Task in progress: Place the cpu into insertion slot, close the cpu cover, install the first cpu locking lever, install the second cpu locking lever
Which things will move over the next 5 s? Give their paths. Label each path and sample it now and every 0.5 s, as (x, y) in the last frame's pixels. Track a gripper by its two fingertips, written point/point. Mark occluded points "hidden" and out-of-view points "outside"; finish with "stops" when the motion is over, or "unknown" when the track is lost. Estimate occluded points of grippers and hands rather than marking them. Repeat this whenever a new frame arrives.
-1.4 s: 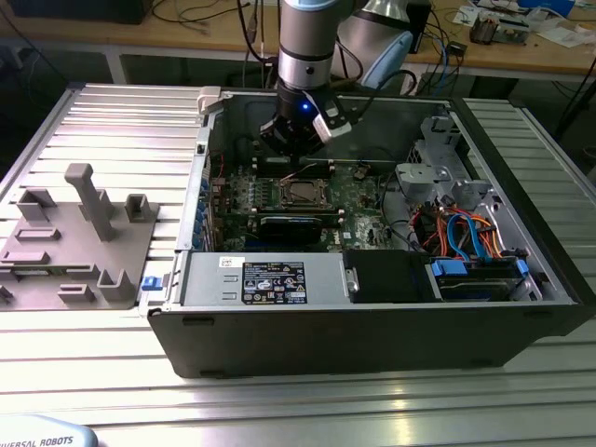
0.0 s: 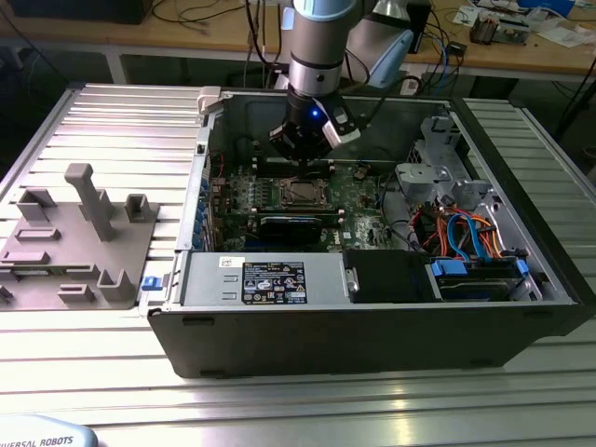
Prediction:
gripper: (302, 173)/(302, 173) (304, 174)/(304, 174) (306, 175)/(305, 175) (307, 176)/(307, 176) (309, 176)/(309, 176) (311, 177)/(310, 177) (311, 177)/(311, 177) (311, 174)/(311, 174) (312, 176)/(312, 176) (313, 184)/(313, 184) (314, 189)/(313, 189)

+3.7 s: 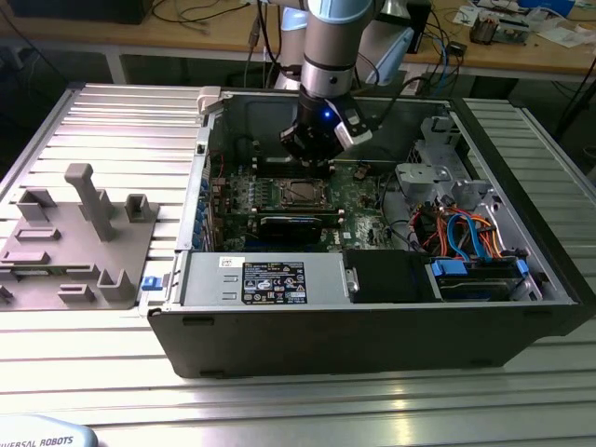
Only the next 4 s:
gripper: (312, 173)/(311, 173) (312, 178)/(312, 178) (313, 186)/(313, 186) (314, 189)/(314, 189) (314, 188)/(314, 188) (315, 183)/(315, 183) (315, 181)/(315, 181) stops

